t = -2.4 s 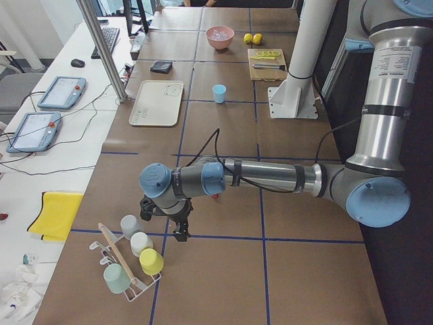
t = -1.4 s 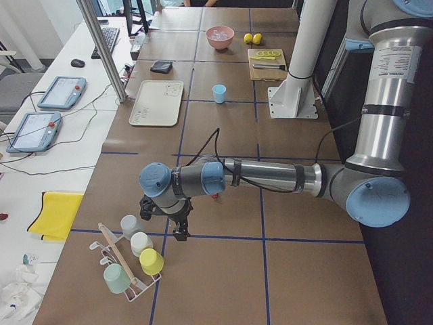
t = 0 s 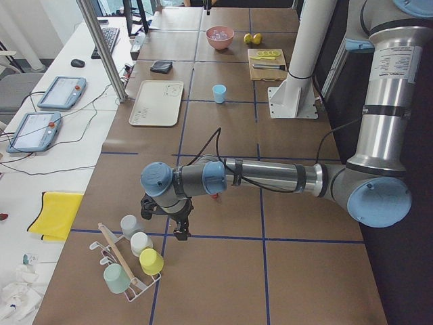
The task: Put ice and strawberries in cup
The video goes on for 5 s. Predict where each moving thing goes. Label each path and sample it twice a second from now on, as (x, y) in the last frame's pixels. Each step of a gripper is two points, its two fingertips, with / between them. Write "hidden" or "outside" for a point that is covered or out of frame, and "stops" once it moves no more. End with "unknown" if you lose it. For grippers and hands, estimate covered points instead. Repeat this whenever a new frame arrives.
robot's right gripper: (209, 17)/(206, 12) (210, 25)/(207, 20) (213, 28)/(209, 24) (215, 32)/(211, 28) (216, 34)/(213, 29) (217, 35)/(214, 31) stops

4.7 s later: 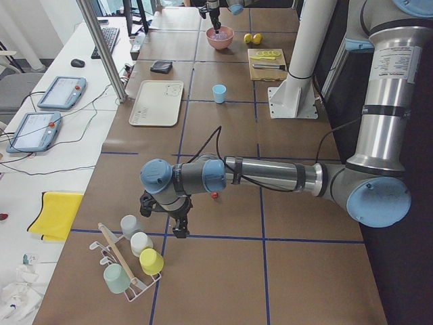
clear ice cube: (218, 35) (216, 27) (215, 19) (214, 24) (214, 41) (214, 58) (217, 69) (218, 77) (219, 85) hidden hidden
robot's right gripper: (218, 35)/(216, 34) (217, 30)/(215, 29) (217, 19)/(216, 18) (210, 19)/(209, 17) (210, 37)/(209, 36) (214, 60)/(213, 58) (217, 76)/(216, 74) (219, 85)/(218, 83) stops

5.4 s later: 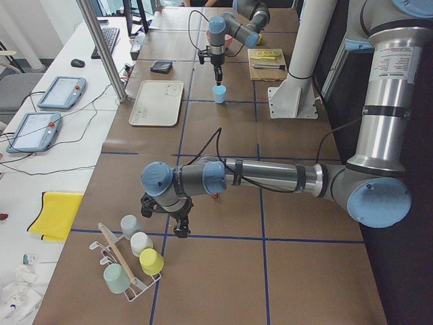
robot's right gripper: (217, 84)/(215, 79) (213, 65)/(211, 58) (212, 47)/(209, 39) (216, 34)/(211, 26) (222, 29)/(216, 22) (223, 29)/(218, 22) (222, 31)/(218, 24) (222, 33)/(217, 27) (223, 36)/(219, 30) stops

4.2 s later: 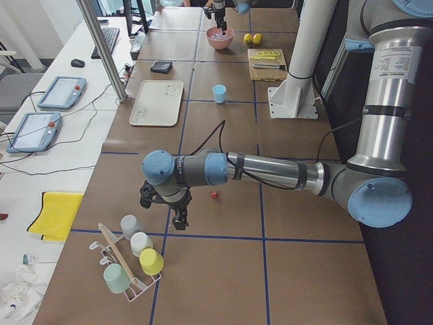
clear ice cube: (224, 37) (224, 37) (224, 37) (224, 37) (224, 36) (224, 35) (223, 35) (224, 28) (222, 25) (215, 35) (210, 54)
robot's right gripper: (224, 37)/(219, 31) (224, 37)/(220, 31) (224, 37)/(220, 32) (224, 38)/(221, 33) (224, 38)/(221, 34) (224, 37)/(222, 35) (223, 37)/(222, 35) (225, 29)/(224, 28) (222, 24)/(220, 23) (214, 35)/(213, 33) (211, 56)/(210, 55)

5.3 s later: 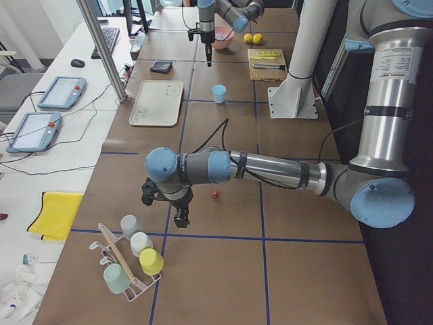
clear ice cube: (209, 67) (213, 78) (216, 85) (217, 87) hidden hidden hidden hidden hidden hidden hidden
robot's left gripper: (187, 223)/(191, 199) (187, 223)/(191, 199) (187, 223)/(191, 199) (187, 223)/(191, 198) (187, 223)/(191, 199) (187, 223)/(191, 198) (187, 222)/(190, 198) (187, 221)/(190, 197) (186, 218)/(189, 194) (185, 211)/(189, 188) (188, 202)/(192, 180)
robot's right gripper: (210, 69)/(210, 67) (213, 83)/(213, 80) (217, 87)/(217, 85) (217, 88)/(217, 86) (217, 88)/(217, 85) (217, 88)/(217, 84) (213, 78)/(213, 70) (210, 53)/(208, 45) (212, 38)/(208, 30) (215, 35)/(210, 27) (216, 32)/(210, 25)

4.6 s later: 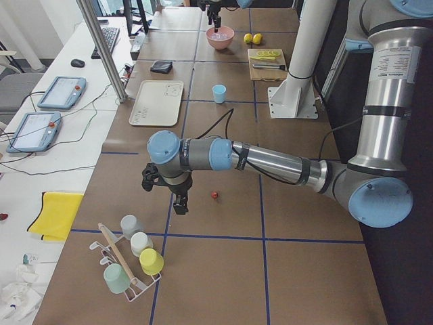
clear ice cube: (221, 39) (221, 39) (221, 39) (221, 39) (221, 39) (221, 39) (221, 39) (220, 38) (220, 38) (221, 34) (222, 28)
robot's left gripper: (186, 210)/(190, 187) (188, 200)/(192, 178) (190, 197)/(194, 176) stops
robot's right gripper: (216, 34)/(210, 27) (216, 31)/(210, 24) (216, 35)/(211, 28) (217, 37)/(212, 30) (218, 38)/(213, 32) (220, 40)/(216, 34) (221, 40)/(217, 35) (220, 40)/(217, 36) (221, 40)/(218, 37) (220, 39)/(219, 38) (222, 32)/(221, 31)

